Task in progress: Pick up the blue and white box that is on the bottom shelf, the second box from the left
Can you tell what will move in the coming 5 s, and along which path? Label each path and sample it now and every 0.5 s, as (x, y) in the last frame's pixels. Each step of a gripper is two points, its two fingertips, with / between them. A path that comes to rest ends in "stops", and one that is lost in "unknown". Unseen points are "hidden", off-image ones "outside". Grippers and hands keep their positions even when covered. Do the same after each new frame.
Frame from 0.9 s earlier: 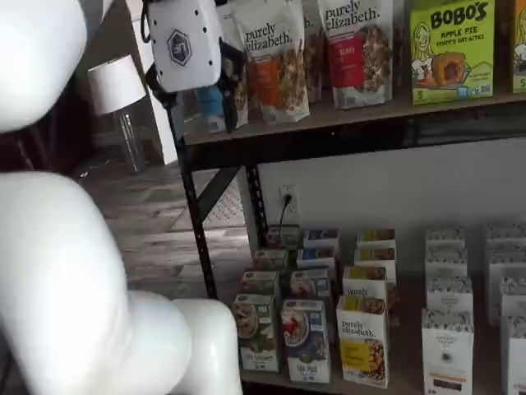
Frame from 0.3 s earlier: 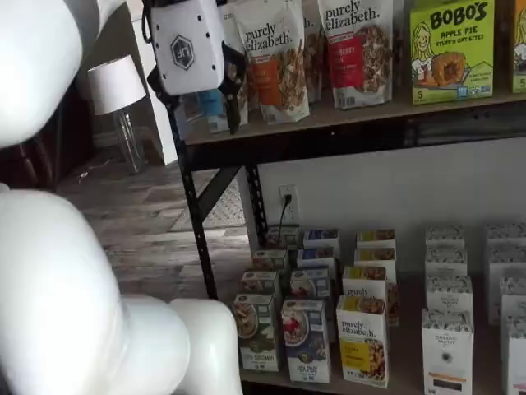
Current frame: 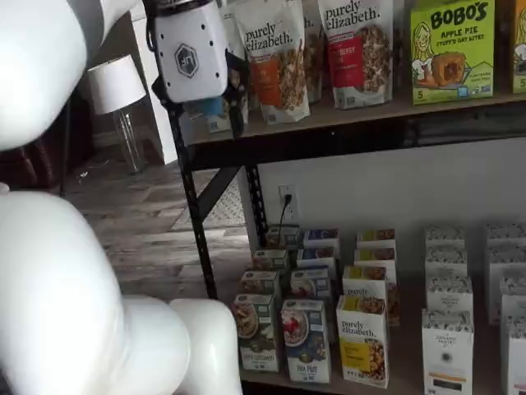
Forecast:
gripper: (189, 138)/(235, 132) (202, 158)/(247, 153) (211, 183)/(254, 179) (216, 208)/(257, 206) (219, 230)/(259, 230) (224, 245)/(263, 245) (232, 254)/(270, 254) (237, 262)/(273, 262) (243, 271)/(278, 270) (247, 277)/(281, 276) (252, 279)/(285, 280)

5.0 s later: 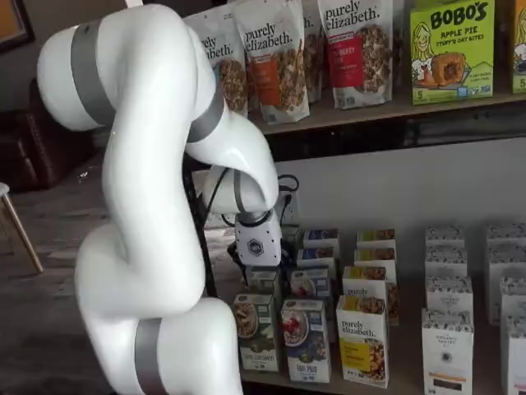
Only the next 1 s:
gripper: (252, 279)/(285, 280) (259, 284)/(292, 285) (263, 287)/(295, 288)

